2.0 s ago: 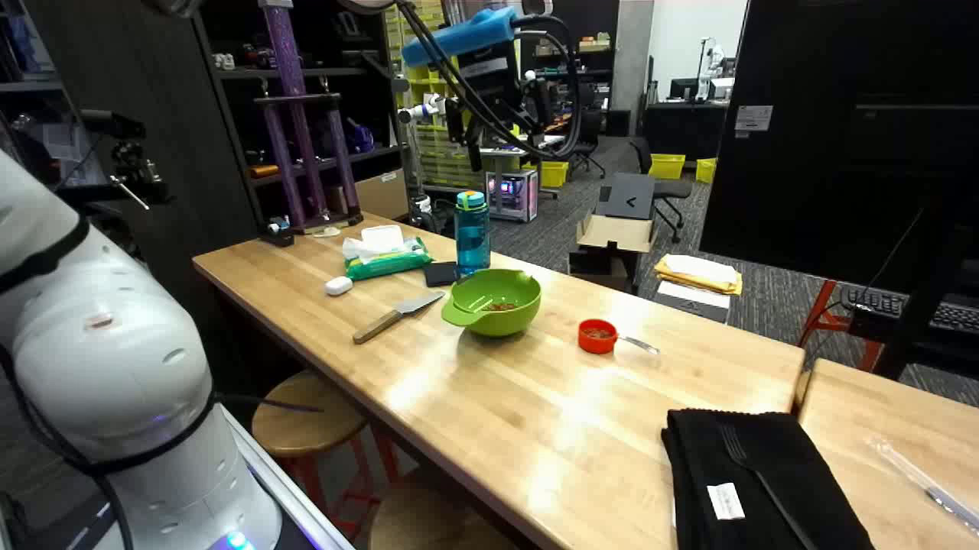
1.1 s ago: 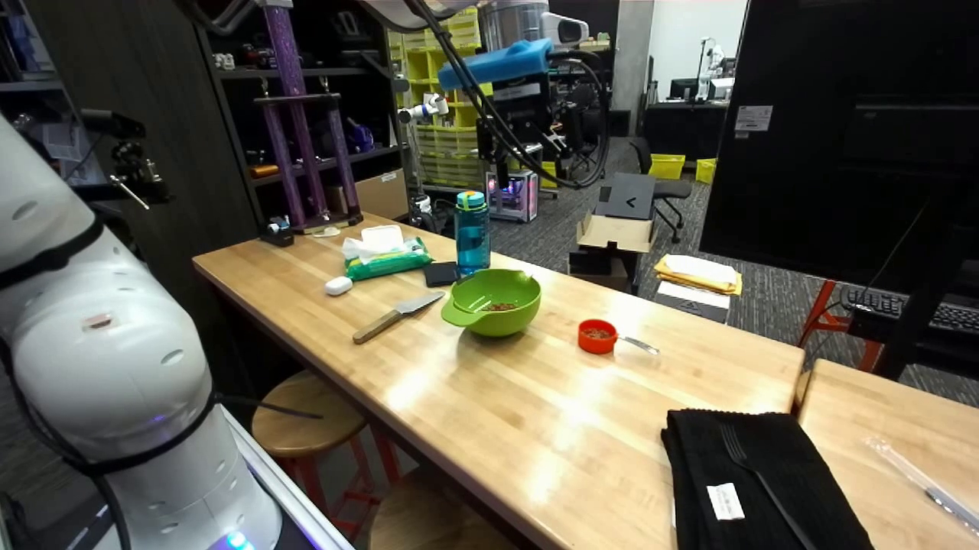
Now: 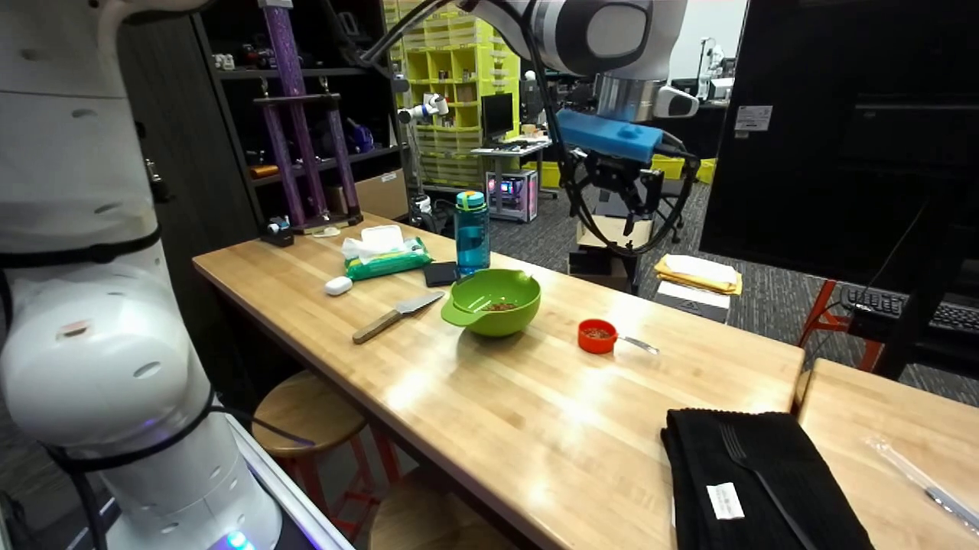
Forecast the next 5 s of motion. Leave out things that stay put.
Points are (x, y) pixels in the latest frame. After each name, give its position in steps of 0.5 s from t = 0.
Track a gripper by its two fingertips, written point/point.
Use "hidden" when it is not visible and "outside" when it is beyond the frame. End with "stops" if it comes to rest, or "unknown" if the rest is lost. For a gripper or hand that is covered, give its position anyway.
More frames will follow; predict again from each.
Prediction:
gripper: (625, 234)/(576, 217) (647, 255)/(599, 234) (663, 262)/(616, 237) (674, 280)/(626, 253) (681, 309)/(634, 279) (684, 325)/(638, 296) (681, 342)/(637, 312) (677, 360)/(634, 329) (664, 360)/(624, 329) (656, 354)/(618, 325) (654, 357)/(618, 326)

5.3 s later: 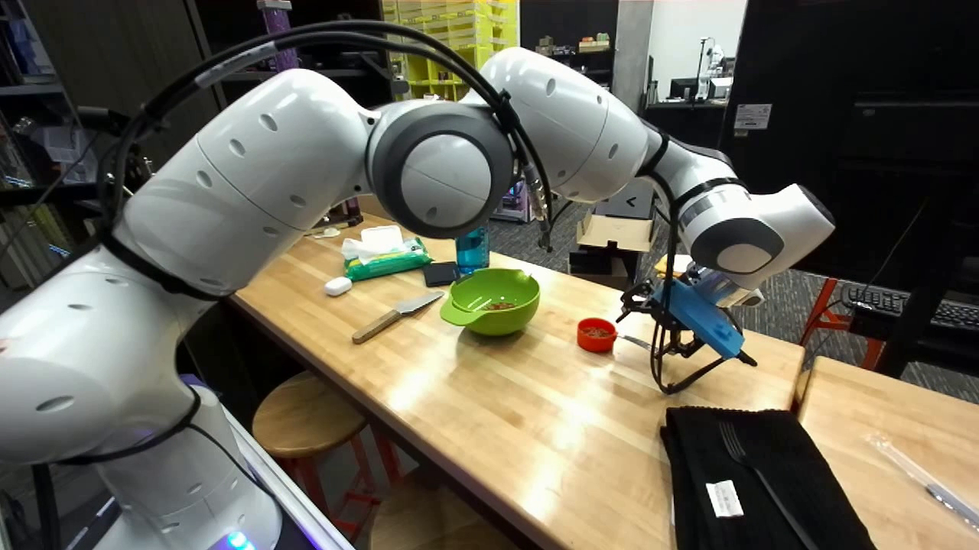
gripper: (654, 355)/(618, 323) (652, 355)/(617, 323) (649, 357)/(616, 324) (649, 357)/(617, 323) (645, 357)/(614, 322) (639, 357)/(609, 322) (636, 357)/(607, 322) (635, 357)/(607, 324) (631, 356)/(607, 326) stops

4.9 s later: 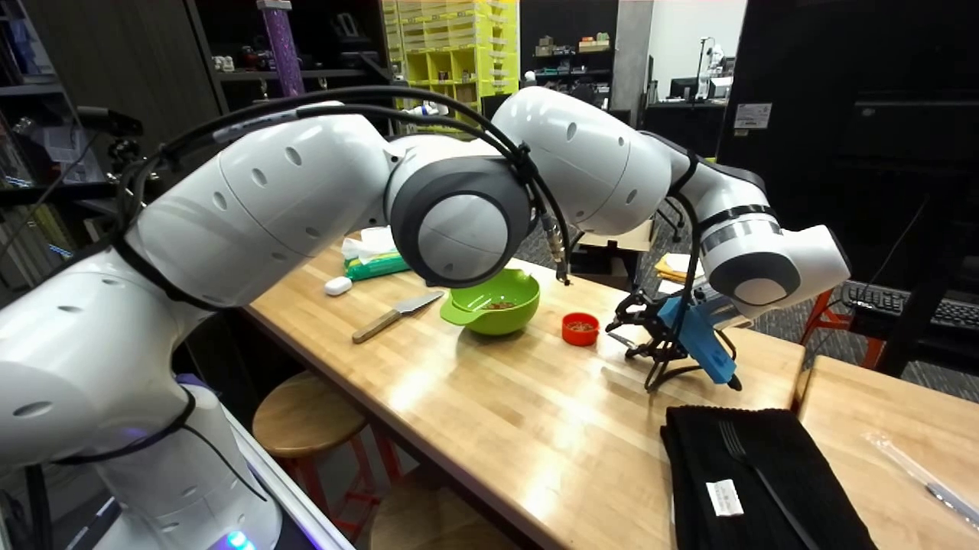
red measuring cup with metal handle: (587, 330) (584, 329) (581, 328) (578, 327) (574, 324) (572, 323) (570, 322) stops
gripper: (626, 355)/(606, 332) (623, 355)/(607, 335) (619, 354)/(606, 338) (615, 349)/(605, 337) (608, 344)/(600, 333) (606, 343)/(599, 333) (604, 342)/(597, 332) (602, 341)/(595, 330) (600, 338)/(593, 328) stops

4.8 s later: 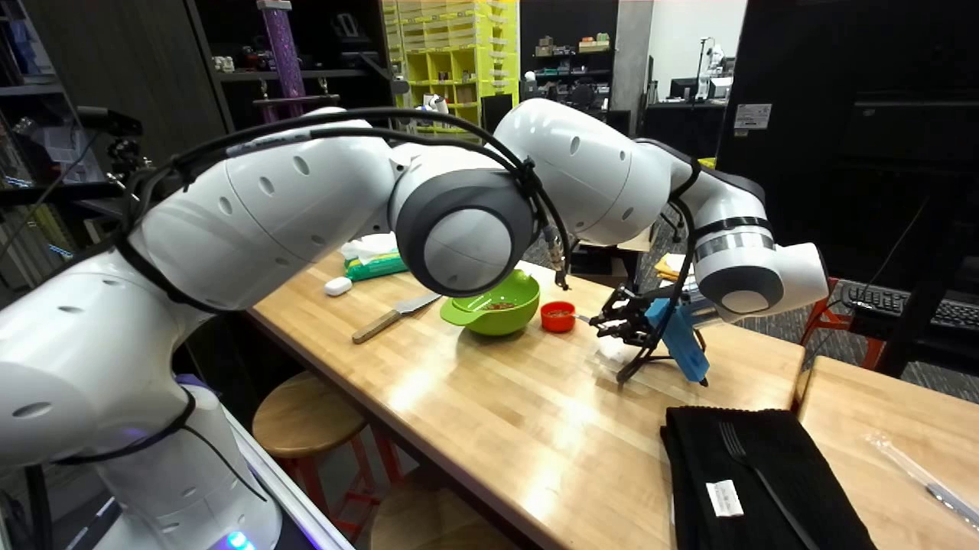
gripper: (597, 334)/(590, 325) (596, 332)/(589, 322) (591, 326)/(584, 317) (583, 322)/(577, 313) (580, 321)/(574, 312) (577, 317)/(577, 316) (585, 329)/(572, 311) (588, 343)/(564, 310) (574, 340)/(552, 308) (568, 341)/(546, 310) (560, 343)/(540, 310)

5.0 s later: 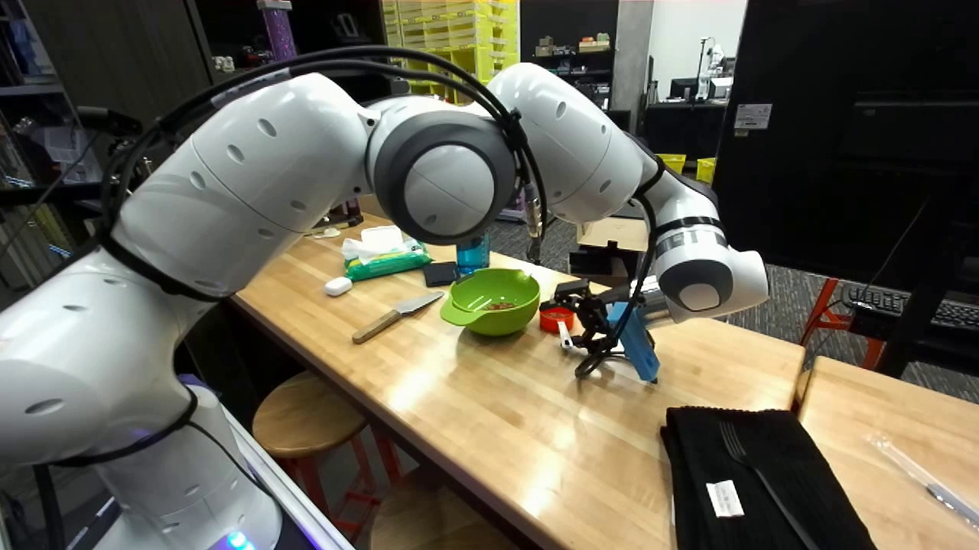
gripper: (560, 343)/(540, 310) (551, 345)/(539, 327) (544, 339)/(544, 338) (547, 346)/(538, 331) (551, 348)/(533, 317) (549, 349)/(530, 315) (546, 349)/(527, 314) (538, 345)/(520, 311) (525, 337)/(517, 322) (523, 333)/(522, 331) (525, 335)/(524, 333)

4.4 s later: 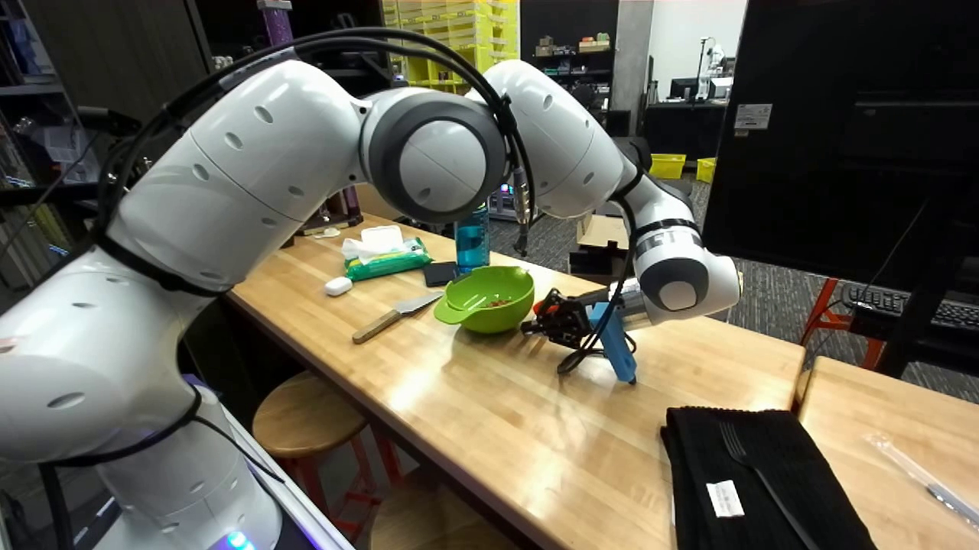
red measuring cup with metal handle: (548, 313) (551, 314) (555, 314) (558, 311) (556, 294) (553, 278) (543, 271) (534, 264) (522, 263) (512, 269) (512, 270)
gripper: (523, 332)/(522, 330) (525, 335)/(524, 333) (527, 334)/(526, 332) (534, 334)/(533, 332) (535, 318)/(534, 317) (530, 298)/(529, 296) (522, 285)/(521, 283) (512, 278)/(511, 276) (500, 284)/(499, 282) (490, 294)/(489, 293) (490, 296)/(488, 295)

